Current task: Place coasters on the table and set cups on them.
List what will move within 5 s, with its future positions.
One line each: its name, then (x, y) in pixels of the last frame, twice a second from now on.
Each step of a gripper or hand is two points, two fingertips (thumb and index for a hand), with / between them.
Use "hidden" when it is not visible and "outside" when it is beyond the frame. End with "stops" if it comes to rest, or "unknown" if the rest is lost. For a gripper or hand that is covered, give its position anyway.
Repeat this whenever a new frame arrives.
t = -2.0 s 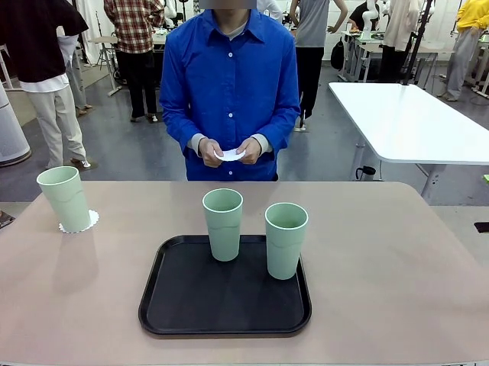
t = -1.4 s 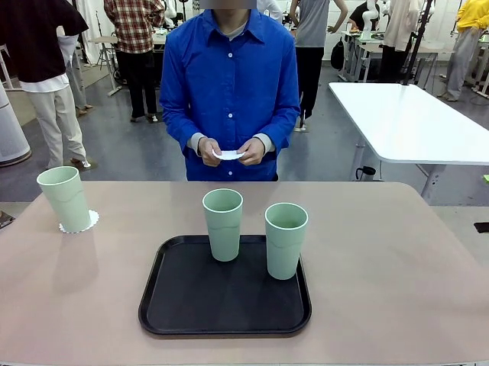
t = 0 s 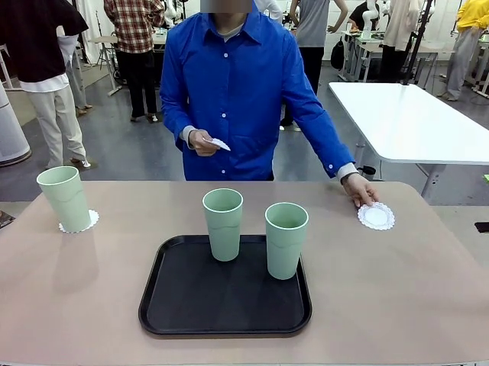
white paper coaster: (218, 143) (213, 146) (207, 150) (209, 150) (213, 151) (217, 151) stops
hand on the left: (212, 140)/(219, 147) (207, 144)/(214, 151) (202, 149)/(208, 155) (203, 150)/(210, 157) (207, 150)/(213, 157) (210, 149)/(216, 157) (215, 148)/(220, 156) (214, 148)/(219, 156) stops
hand on the right: (371, 204)/(378, 202) (299, 179)/(301, 181) (227, 154)/(225, 160) (216, 150)/(212, 156) (219, 151)/(216, 156) (223, 151)/(220, 156) (228, 150)/(226, 156) stops
robot's right gripper: (478, 226)/(485, 182) (478, 226)/(485, 182) (478, 226)/(485, 182) (478, 226)/(485, 181) (465, 164)/(455, 131) (420, 149)/(398, 149) (403, 213)/(390, 226) (408, 224)/(397, 238) (388, 199)/(397, 220) (358, 209)/(378, 229) (356, 218)/(374, 237)

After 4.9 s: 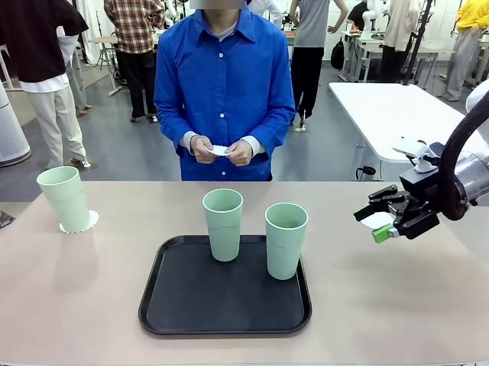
robot's right gripper: (357, 218)/(374, 237) (355, 220)/(374, 239) (342, 223)/(358, 245) (329, 234)/(342, 256) (313, 234)/(324, 255) (310, 231)/(321, 252) (307, 228)/(317, 250) (303, 227)/(311, 248) (296, 231)/(305, 252) (285, 235)/(295, 257) (279, 239)/(290, 261)

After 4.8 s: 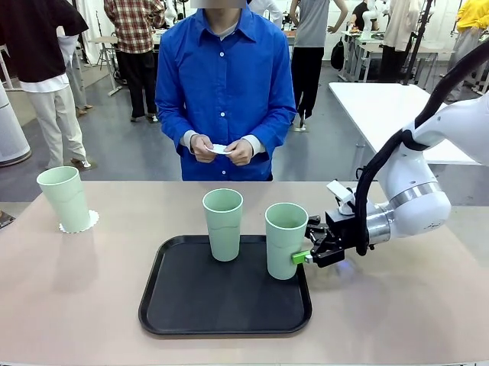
pale green cup: (286, 240) (285, 241) (284, 240) (283, 220) (280, 172) (278, 147) (309, 150) (360, 121) (415, 84) (420, 97) (413, 123)
robot's right gripper: (282, 237)/(292, 259) (276, 242)/(288, 263) (275, 252)/(275, 253) (276, 235)/(284, 253) (275, 177)/(281, 190) (272, 152)/(278, 168) (295, 164)/(299, 178) (399, 104)/(396, 110) (420, 88)/(416, 91) (420, 88)/(416, 90) (411, 122)/(411, 129)

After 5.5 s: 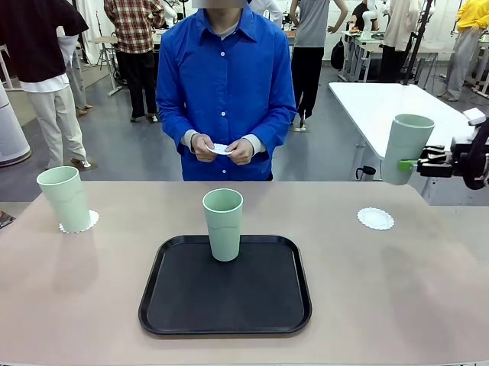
pale green cup: (407, 149) (393, 169) (393, 169) (390, 178) (387, 188) (386, 192) stops
robot's right gripper: (399, 153)/(399, 163) (387, 173)/(388, 183) (387, 173)/(388, 183) (381, 180)/(385, 192) (379, 191)/(383, 205) (377, 195)/(382, 209) (377, 196)/(382, 210) (377, 197)/(382, 211) stops

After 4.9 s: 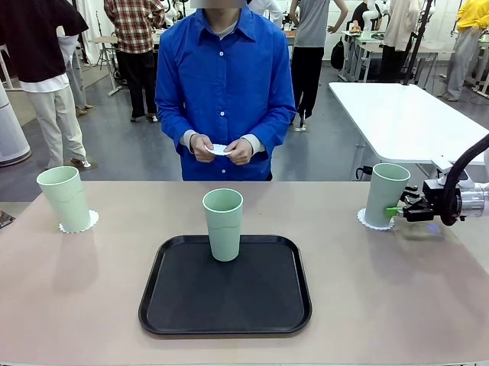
robot's right gripper: (379, 196)/(386, 211) (380, 195)/(387, 211) (388, 194)/(395, 209) (399, 195)/(406, 211) (424, 195)/(419, 208) (440, 185)/(426, 198) (439, 152)/(419, 168) (436, 150)/(414, 166) (435, 150)/(414, 165) (449, 156)/(425, 169) outside/(479, 193)

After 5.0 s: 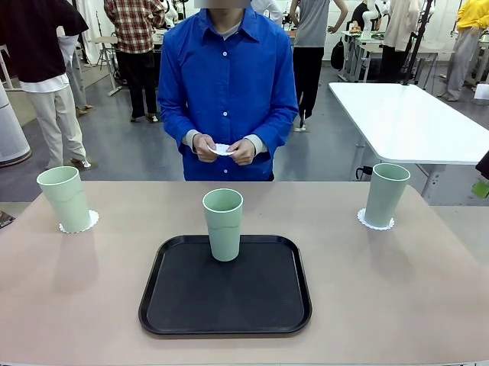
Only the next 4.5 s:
white paper coaster: (222, 149) (222, 150) (222, 150) (222, 149) (219, 146) (220, 144) (229, 164) (239, 206) (239, 213) (239, 213)
hand on the right: (227, 150)/(229, 156) (226, 150)/(228, 156) (226, 150)/(228, 156) (227, 150)/(228, 156) (231, 145)/(226, 149) (233, 143)/(228, 148) (239, 164)/(239, 167) (246, 201)/(253, 202) (240, 191)/(246, 191) (215, 149)/(210, 163)
robot's right gripper: outside/(479, 193) outside outside outside stops

